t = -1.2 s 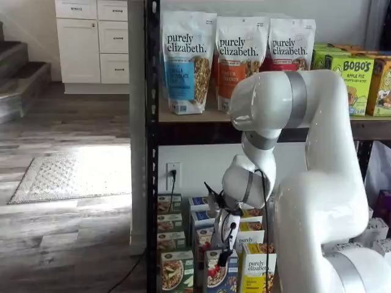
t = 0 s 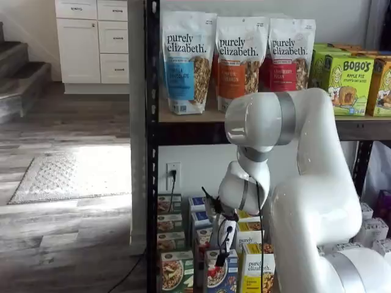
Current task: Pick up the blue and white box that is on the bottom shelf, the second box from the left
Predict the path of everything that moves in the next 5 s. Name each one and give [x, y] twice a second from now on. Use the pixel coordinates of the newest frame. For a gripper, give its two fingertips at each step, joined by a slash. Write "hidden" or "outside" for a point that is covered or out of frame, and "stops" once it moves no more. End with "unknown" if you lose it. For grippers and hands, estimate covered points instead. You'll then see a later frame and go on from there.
blue and white cereal box: [221, 277] [221, 277] [221, 277] [221, 277] [221, 277] [221, 278] [222, 280] [225, 285] [228, 291] [229, 283] [235, 257]
robot gripper: [219, 266]/[216, 250] [219, 267]/[217, 253] [221, 272]/[218, 256] [221, 273]/[219, 259] [220, 273]/[219, 264] [220, 273]/[219, 264] [220, 275]/[219, 266] [223, 279]/[222, 270] [227, 285]/[225, 275] [228, 274]/[226, 265] [234, 244]/[232, 235]

